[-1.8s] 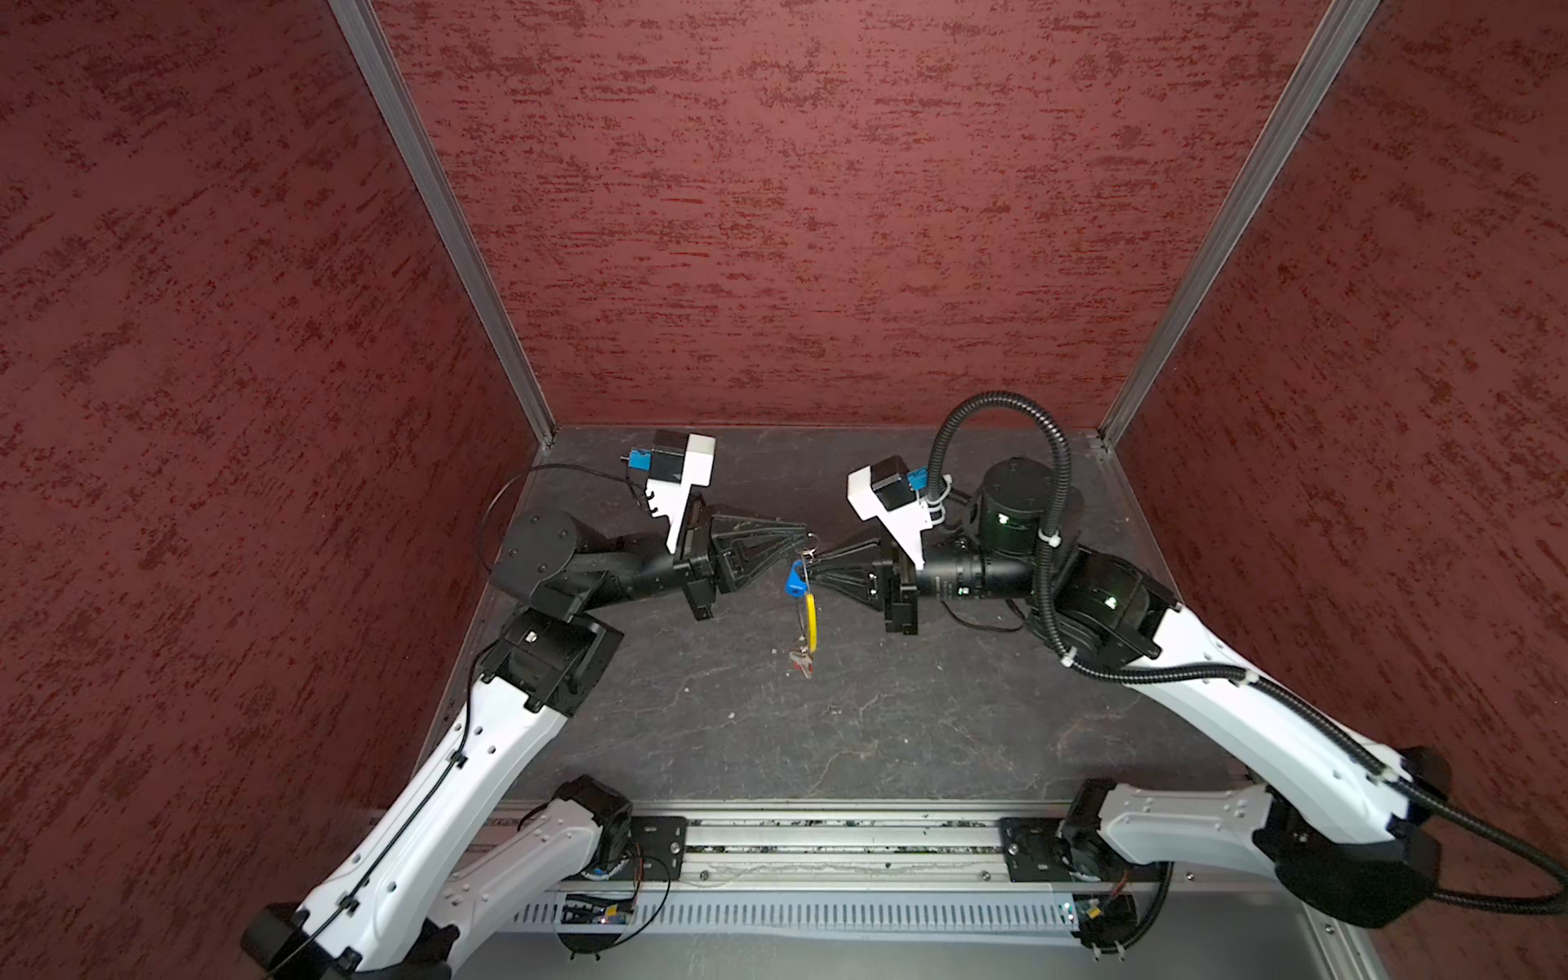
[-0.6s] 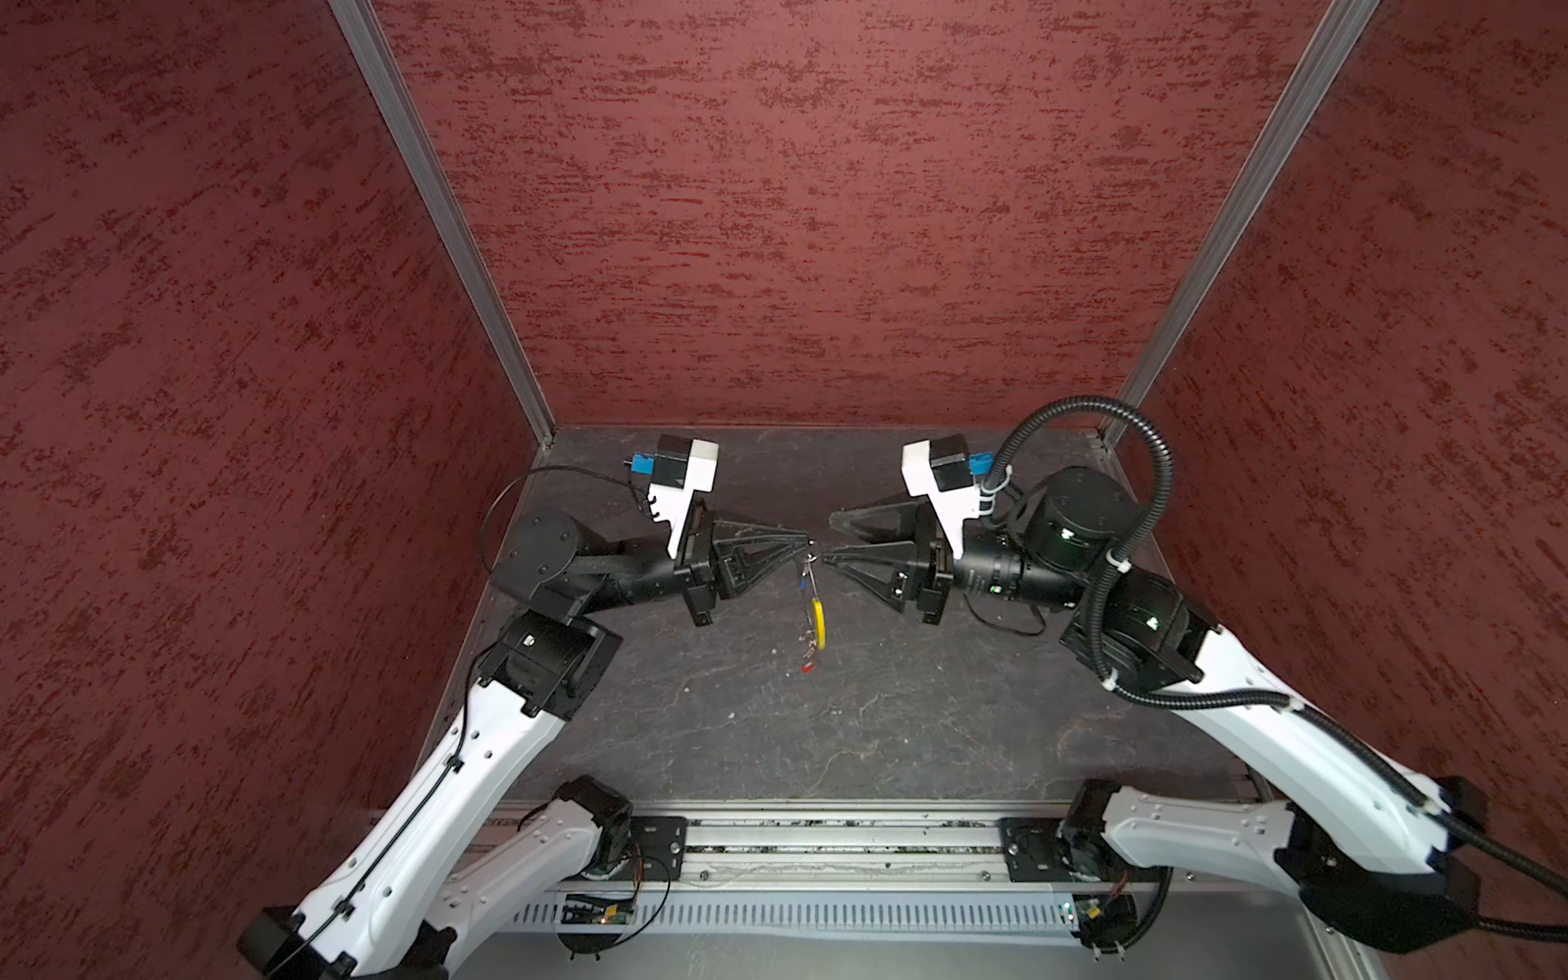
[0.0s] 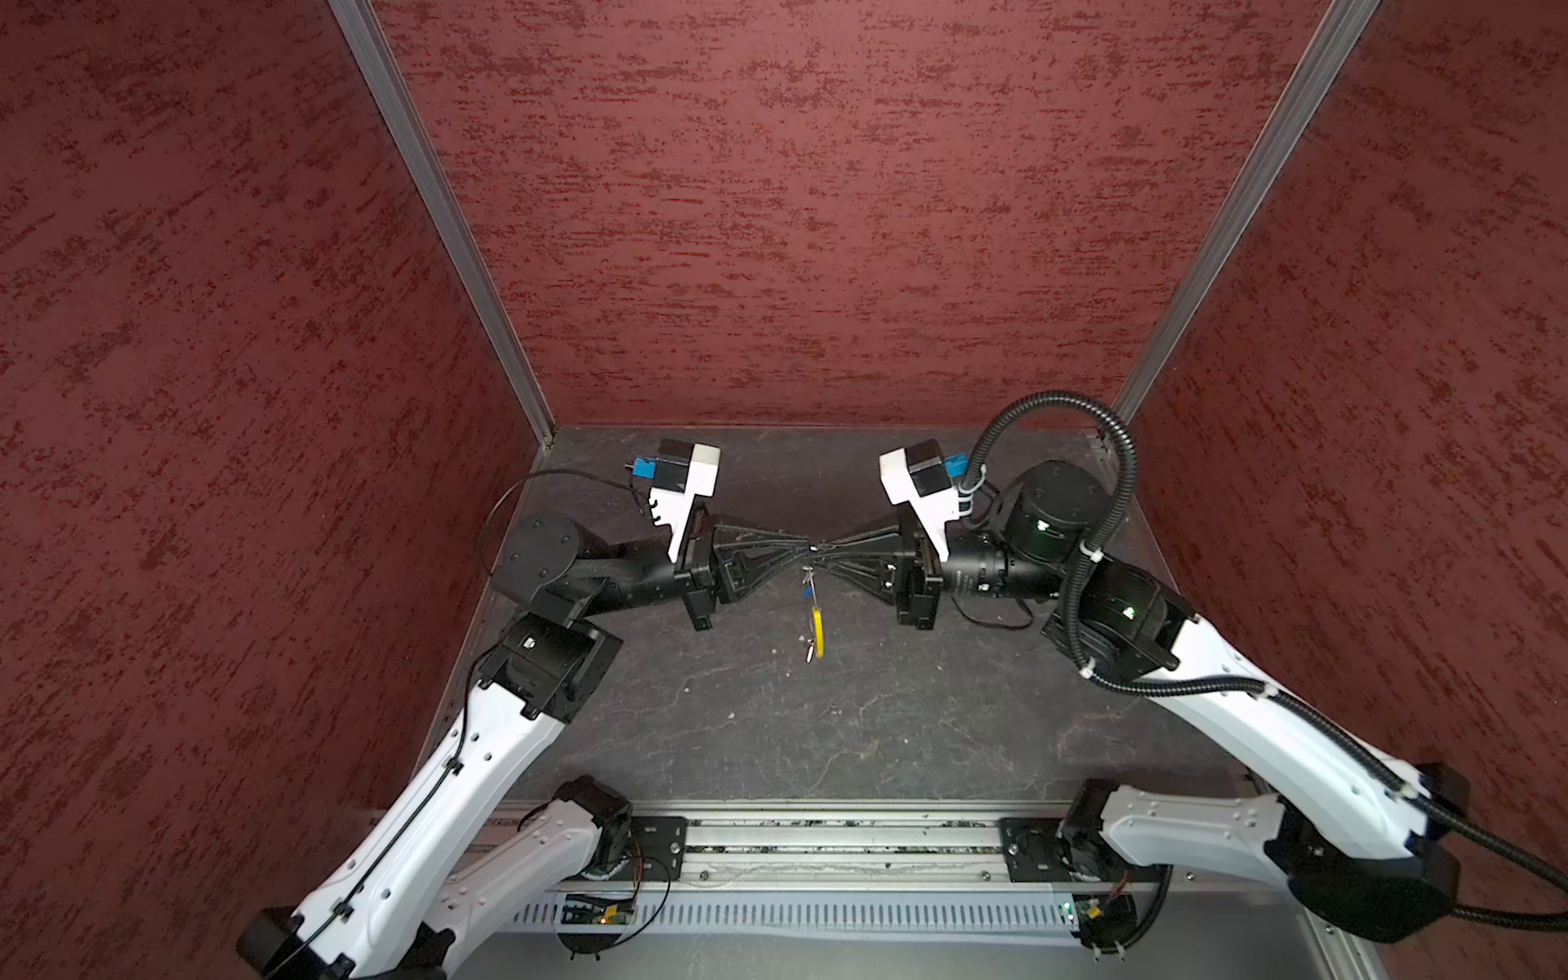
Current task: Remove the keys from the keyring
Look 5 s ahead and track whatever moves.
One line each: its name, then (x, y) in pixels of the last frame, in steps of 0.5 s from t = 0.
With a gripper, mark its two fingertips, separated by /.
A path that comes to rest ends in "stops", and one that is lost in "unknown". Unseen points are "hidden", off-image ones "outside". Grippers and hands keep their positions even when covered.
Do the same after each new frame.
robot's left gripper: (807, 544)/(807, 544) (803, 525)/(807, 557) (808, 518)/(819, 543) (818, 545)/(824, 560) (829, 559)/(831, 565) (830, 561)/(831, 564) (832, 557)/(832, 557) (824, 545)/(824, 545) (822, 542)/(822, 542) (824, 548)/(824, 548) (822, 535)/(822, 535)
robot's right gripper: (810, 562)/(810, 557) (821, 548)/(821, 548) (831, 545)/(831, 545) (836, 564)/(836, 564) (836, 564)/(836, 564) (838, 562)/(838, 562) (835, 559)/(839, 549) (851, 554)/(864, 518) (837, 575)/(845, 533) (831, 567)/(834, 544) (830, 561)/(830, 560)

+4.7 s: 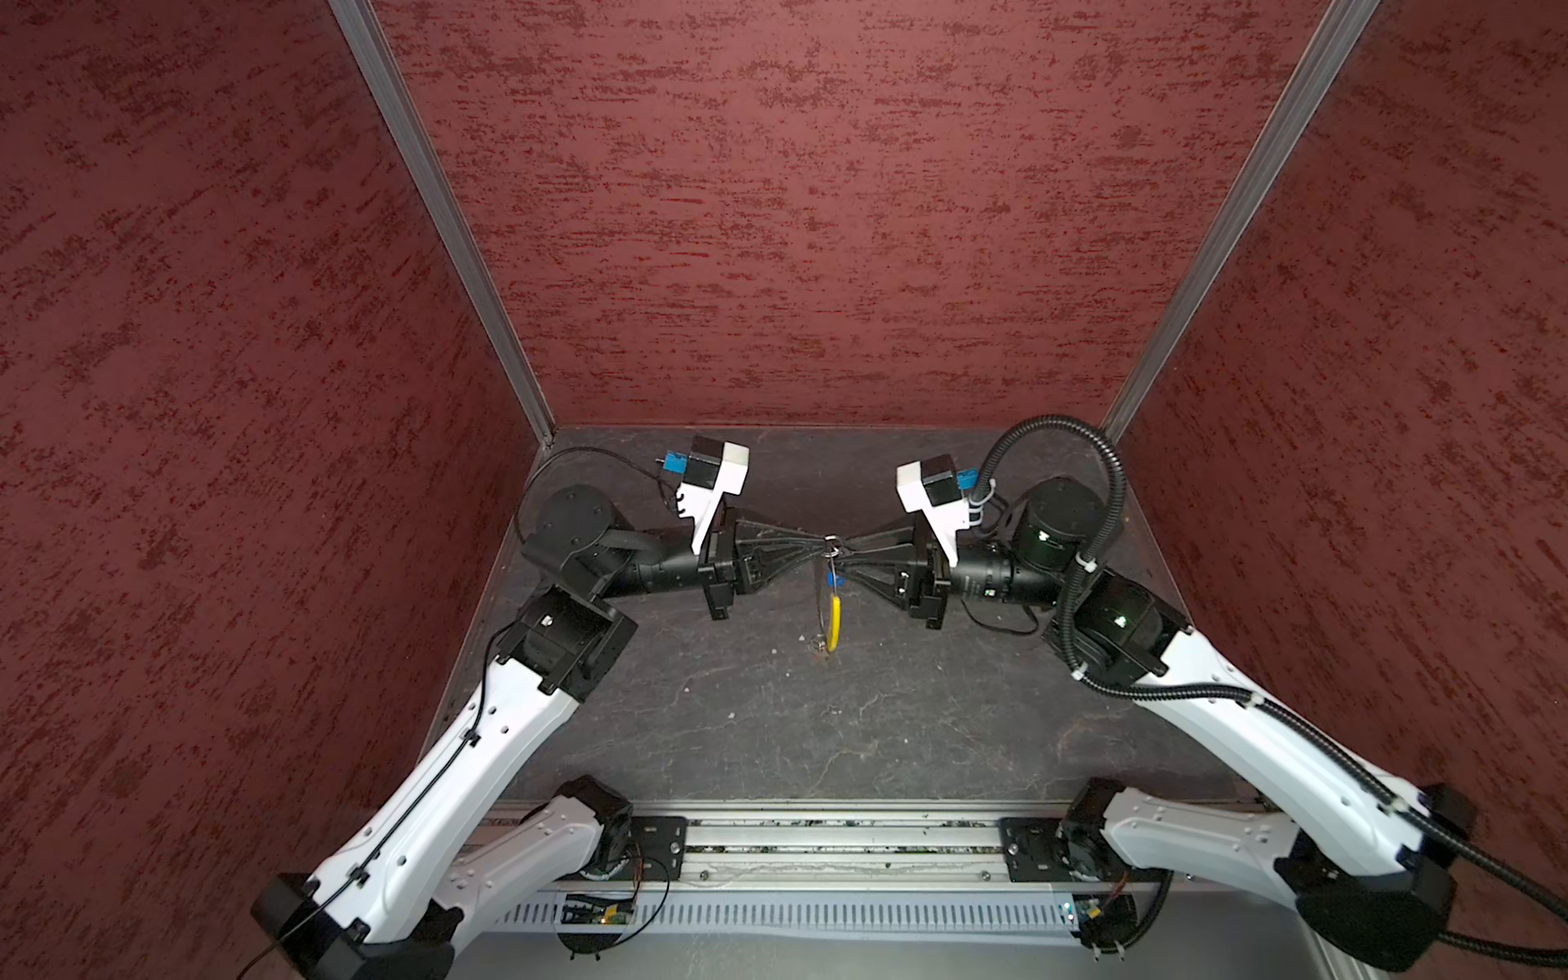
red-headed key: (823, 647) (831, 652) (815, 653) (791, 652) (818, 652) (797, 645) (817, 638) stops
robot's left gripper: (824, 544)/(824, 544) (821, 532)/(821, 532) (821, 530)/(821, 530) (822, 531)/(822, 531) (819, 532)/(819, 532) (816, 527)/(816, 527) (810, 519)/(810, 519) (810, 519)/(810, 519) stops
robot's right gripper: (831, 564)/(832, 551) (828, 560)/(828, 559) (816, 566)/(816, 565) (808, 571)/(808, 570) (848, 557)/(856, 522) (838, 535)/(834, 504) (828, 532)/(824, 514) stops

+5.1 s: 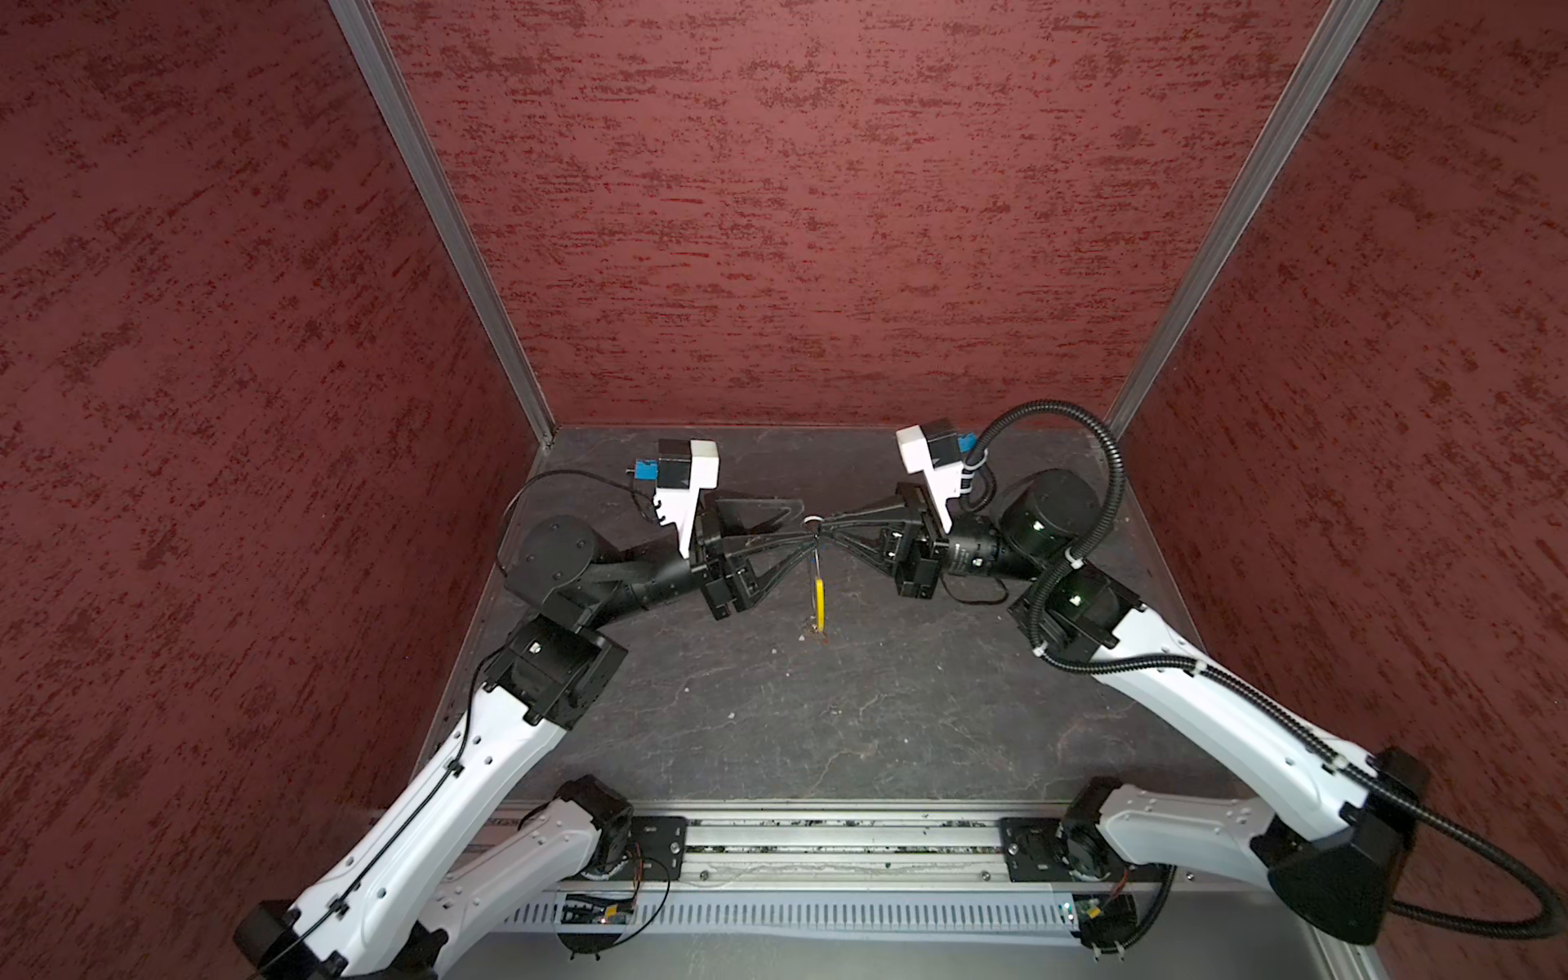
large metal keyring with yellow sleeve: (818, 576) (821, 583) (828, 597) (833, 603) (836, 608) (842, 609) (845, 604) (845, 597) (846, 592) (844, 596) (829, 587)
blue-headed key: (816, 561) (821, 568) (829, 582) (835, 589) (837, 595) (841, 595) (843, 592) (843, 584) (843, 580) (842, 584) (829, 578)
red-headed key: (816, 632) (816, 652) (826, 654) (825, 666) (824, 670) (836, 664) (840, 658) (840, 651) (840, 647) (833, 662) (812, 681)
robot's left gripper: (802, 506)/(814, 538) (786, 496)/(800, 520) (817, 537)/(827, 549) (820, 552)/(827, 562) (831, 556)/(835, 561) (837, 562)/(840, 566) (842, 562)/(842, 562) (837, 558)/(837, 558) (838, 542)/(838, 542) (839, 547)/(839, 547) (834, 532)/(834, 532)
robot's right gripper: (820, 526)/(820, 526) (829, 533)/(829, 533) (834, 547)/(834, 547) (842, 556)/(842, 556) (844, 563)/(844, 563) (845, 563)/(845, 563) (845, 559)/(845, 559) (854, 556)/(858, 527) (854, 553)/(855, 522) (844, 574)/(842, 544) (840, 567)/(840, 566)

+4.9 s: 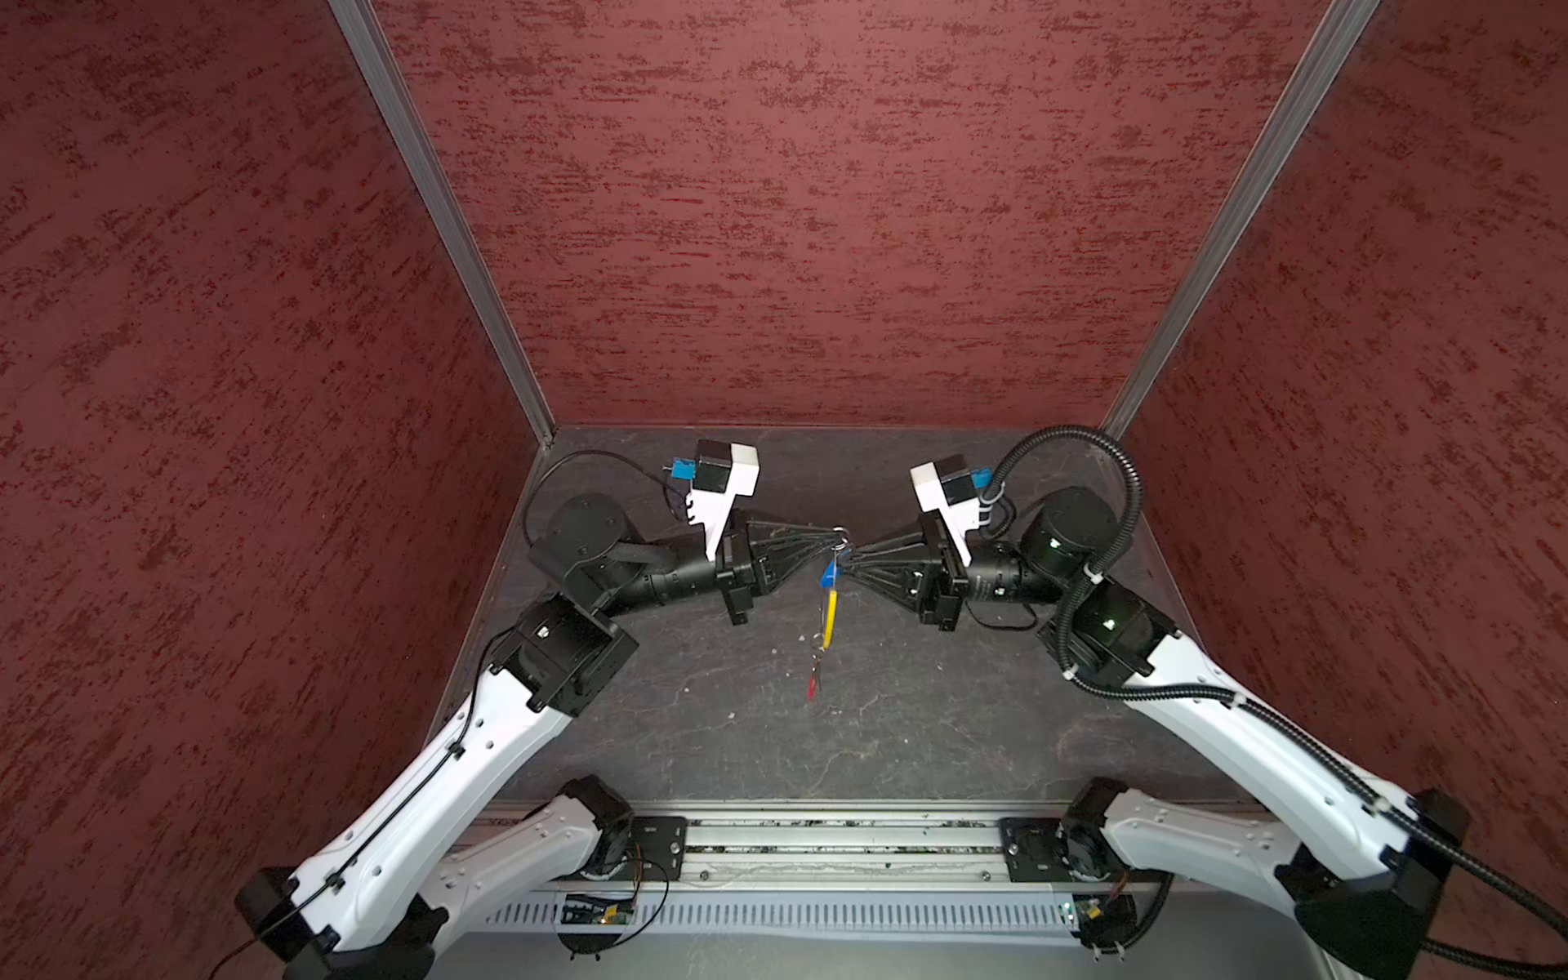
red-headed key: (813, 684) (807, 668) (804, 655) (805, 661) (843, 658) (843, 652) (840, 647) (839, 660) (827, 683) stops
robot's left gripper: (835, 535)/(835, 535) (834, 529)/(834, 529) (833, 530)/(833, 530) (834, 536)/(834, 536) (833, 535)/(833, 535) (833, 533)/(833, 533) (804, 508)/(811, 526) (819, 543)/(826, 553) (824, 550)/(829, 558) (838, 556)/(840, 560) (839, 562)/(840, 563)
robot's right gripper: (840, 570)/(840, 562) (836, 565)/(836, 565) (828, 570)/(828, 565) (861, 531)/(860, 501) (846, 535)/(842, 519) (839, 532)/(838, 532) (839, 537)/(839, 537) (843, 549)/(843, 549) stops

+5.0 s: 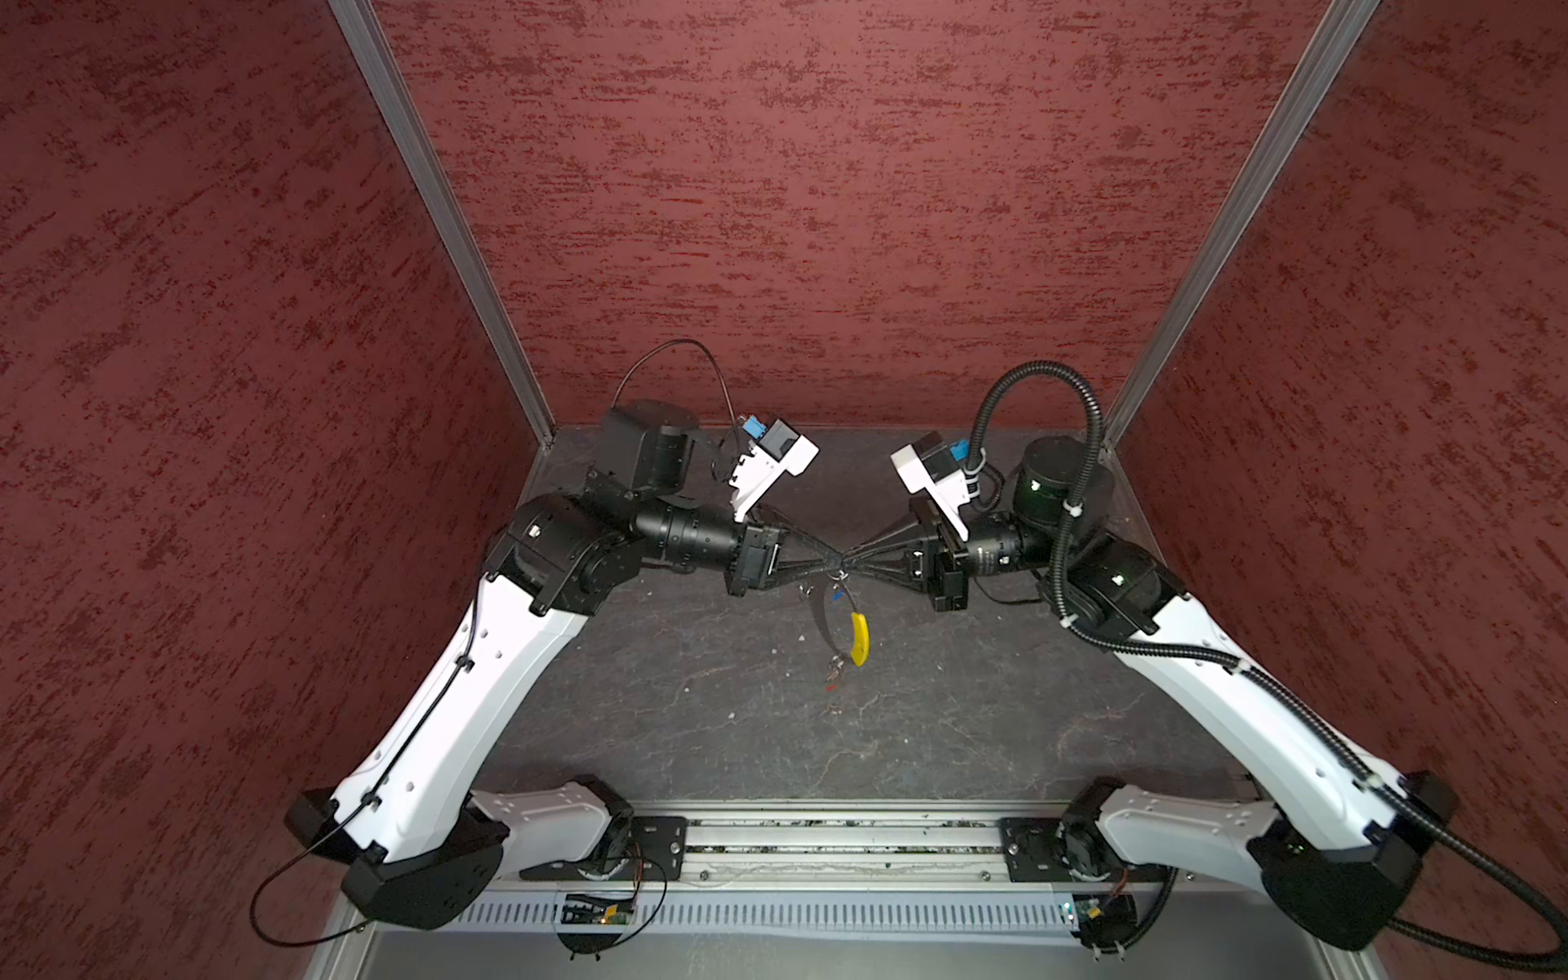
large metal keyring with yellow sleeve: (840, 605) (845, 600) (841, 598) (838, 602) (838, 601) (825, 599) (809, 598) (818, 586) (821, 581) (799, 573) (808, 588)
blue-headed key: (843, 593) (843, 590) (839, 593) (842, 591) (843, 590) (835, 590) (825, 590) (821, 588) (823, 588) (877, 563) (887, 647)
red-headed key: (831, 674) (848, 654) (846, 646) (833, 689) (841, 660) (815, 670) (783, 687) (824, 673) (833, 627) (769, 625) (835, 659)
robot's left gripper: (839, 562)/(840, 563) (840, 559)/(840, 559) (834, 548)/(834, 548) (836, 550)/(836, 550) (838, 552)/(838, 552) (836, 543)/(836, 543) (832, 536)/(832, 536) (840, 527)/(840, 527) (815, 525)/(815, 525) (794, 537)/(794, 537) (798, 540)/(798, 540)
robot's right gripper: (844, 561)/(844, 561) (844, 556)/(844, 554) (858, 570)/(859, 539) (838, 586)/(839, 551) (834, 586)/(833, 554) (831, 579)/(831, 571) (819, 574)/(819, 574) (808, 579)/(808, 578) (812, 571)/(813, 571) (870, 545)/(871, 545) (883, 629)/(883, 629)

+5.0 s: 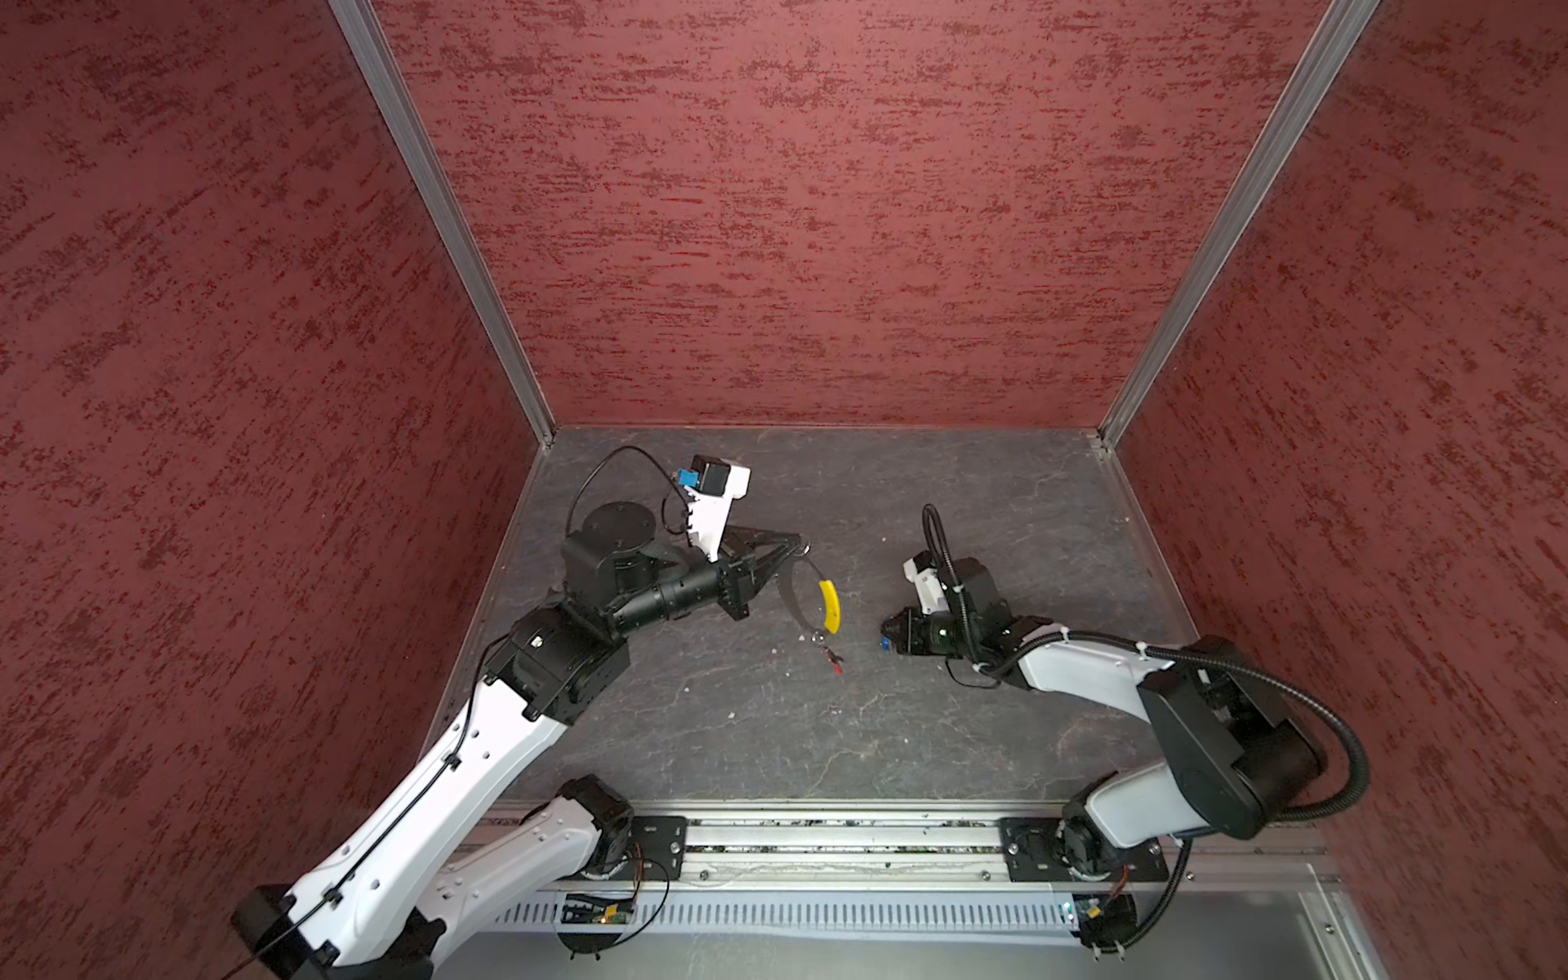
large metal keyring with yellow sleeve: (808, 588) (805, 567) (801, 546) (806, 549) (845, 519) (833, 532) (816, 513) (794, 470) (792, 456) stops
red-headed key: (835, 659) (821, 622) (806, 586) (799, 627) (850, 590) (831, 610) (821, 597) (815, 550) stops
robot's left gripper: (798, 540)/(798, 540) (797, 538)/(797, 538) (792, 506)/(792, 506) (791, 492)/(791, 492) (757, 500)/(783, 518) (800, 535)/(807, 547) (812, 531)/(813, 532) (775, 475)/(776, 475) stops
robot's right gripper: (883, 629)/(883, 629) (883, 596)/(903, 598) (825, 526)/(848, 503) (801, 539)/(805, 535) (843, 522)/(844, 521) (834, 531)/(834, 529) (833, 527)/(834, 514) (857, 522)/(869, 504) (822, 533)/(837, 517) (824, 514)/(830, 507) (822, 517)/(822, 517)

